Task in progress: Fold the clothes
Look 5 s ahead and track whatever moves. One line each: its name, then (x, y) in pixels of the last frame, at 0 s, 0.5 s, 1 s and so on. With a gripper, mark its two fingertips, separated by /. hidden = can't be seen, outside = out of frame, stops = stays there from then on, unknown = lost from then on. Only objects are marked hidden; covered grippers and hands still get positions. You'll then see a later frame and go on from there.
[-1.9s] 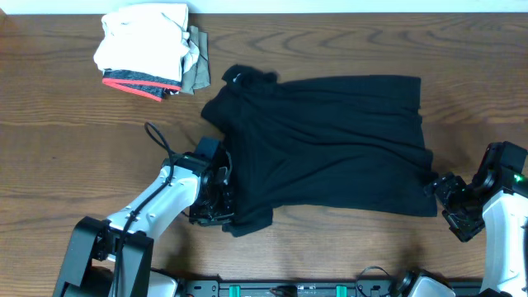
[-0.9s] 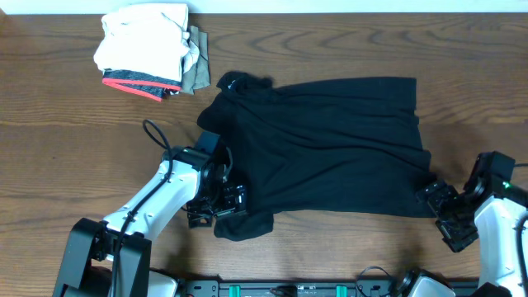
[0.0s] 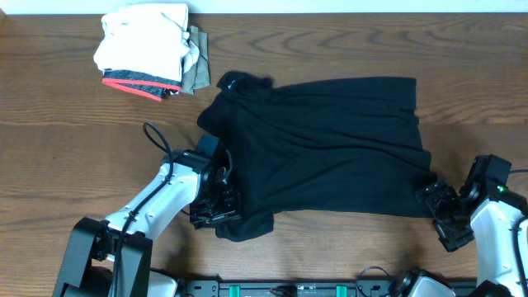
black t-shirt: (317, 147) (317, 147) (318, 148) (318, 155) (320, 155) stops
robot's left gripper: (228, 218)/(250, 212) (228, 218)/(250, 213) (235, 218)/(242, 216) (234, 227)/(236, 226) (252, 212)/(253, 211) (258, 177)/(258, 177) (247, 173)/(248, 173) stops
robot's right gripper: (420, 200)/(441, 237) (419, 201)/(436, 235) (420, 207)/(430, 230) (421, 225)/(426, 234) (426, 223)/(431, 232) (431, 221)/(431, 221) (426, 225)/(430, 233) (417, 216)/(438, 253) (418, 212)/(435, 250) (418, 211)/(428, 240) (422, 221)/(425, 229)

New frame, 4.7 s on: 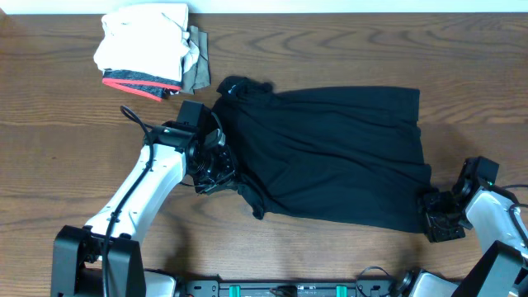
robot's left gripper: (247, 175)/(248, 174) (246, 180)/(247, 180) (251, 180)/(251, 180) (248, 144)/(249, 143) (224, 138)/(226, 137) (216, 133)/(218, 131) (208, 146)/(223, 136) (206, 156)/(236, 140) (208, 164)/(238, 149) stops
robot's right gripper: (420, 215)/(427, 235) (420, 227)/(423, 235) (415, 243)/(418, 252) (427, 223)/(429, 233) (432, 209)/(434, 219) (432, 195)/(434, 204) (433, 187)/(442, 205) (408, 217)/(426, 246) (394, 230)/(408, 260) (397, 222)/(405, 249) (405, 227)/(407, 237)

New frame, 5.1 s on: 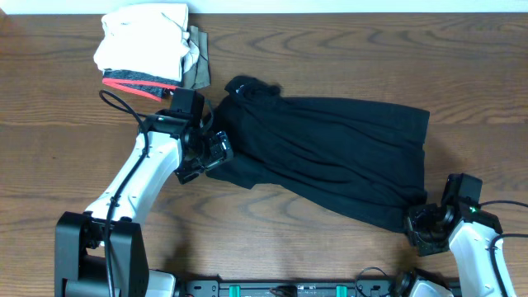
robot's left gripper: (208, 164)/(238, 150) (208, 164)/(238, 150) (208, 164)/(238, 150) (210, 155)/(239, 141) (211, 153)/(240, 139) (211, 153)/(240, 139) (211, 153)/(241, 139) (217, 163)/(248, 151) (213, 152)/(244, 144) (223, 158)/(244, 153) (230, 155)/(237, 153)
robot's right gripper: (406, 228)/(407, 233) (408, 228)/(408, 228) (419, 206)/(419, 206) (423, 190)/(423, 190) (427, 183)/(427, 183) (420, 161)/(425, 173) (426, 125)/(450, 158) (395, 144)/(424, 172) (388, 155)/(419, 180) stops

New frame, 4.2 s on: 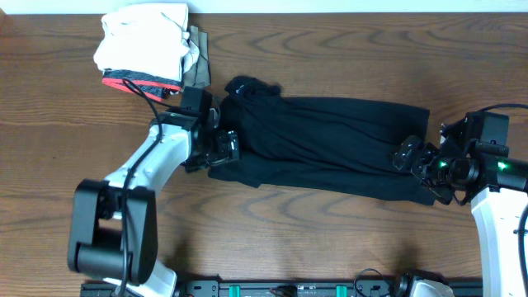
robot's left gripper: (216, 156)/(246, 149) (228, 157)/(240, 154) (231, 144)/(238, 142) (234, 129)/(240, 125) (220, 125)/(230, 119) (199, 138)/(228, 120) (134, 160)/(157, 127) (136, 178)/(159, 143) (124, 192)/(143, 154) stops
robot's right gripper: (388, 155)/(419, 180) (388, 155)/(419, 179) (388, 155)/(420, 179) (388, 157)/(421, 181) (386, 157)/(418, 181) (349, 149)/(380, 162) (282, 150)/(317, 147) (251, 149)/(283, 124) (245, 161)/(270, 132) (249, 166)/(268, 137) (249, 163)/(267, 134)

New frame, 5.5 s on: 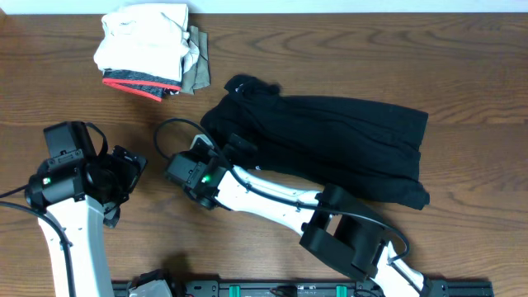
robot's right gripper: (232, 168)/(249, 138) (247, 156)/(268, 128) (240, 164)/(260, 135) (246, 159)/(267, 131) (247, 153)/(268, 128) (253, 151)/(270, 131) (243, 161)/(259, 138) (244, 157)/(259, 135) (233, 170)/(246, 145) (243, 162)/(261, 139) (243, 165)/(257, 146)

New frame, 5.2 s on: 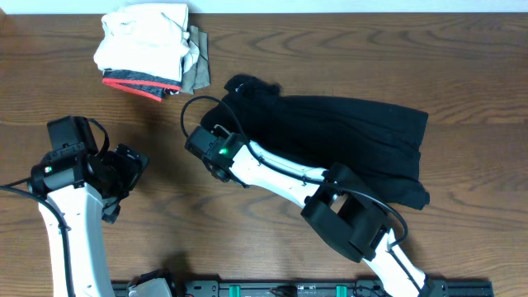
robot's left gripper: (125, 191)/(147, 155) (125, 191)/(147, 155) (125, 190)/(147, 155) (124, 190)/(147, 155) (124, 190)/(147, 155) (146, 175)/(173, 146) (206, 149)/(238, 134) (231, 137)/(245, 133) (246, 126)/(254, 125) (247, 135)/(255, 134) (235, 137)/(243, 135)
robot's right gripper: (246, 163)/(257, 147) (249, 159)/(257, 147) (254, 147)/(254, 146) (263, 126)/(263, 126) (262, 126)/(275, 116) (301, 93)/(321, 90) (280, 96)/(301, 93) (288, 113)/(291, 113) (296, 140)/(297, 140) (296, 167)/(299, 167) (315, 173)/(319, 173)

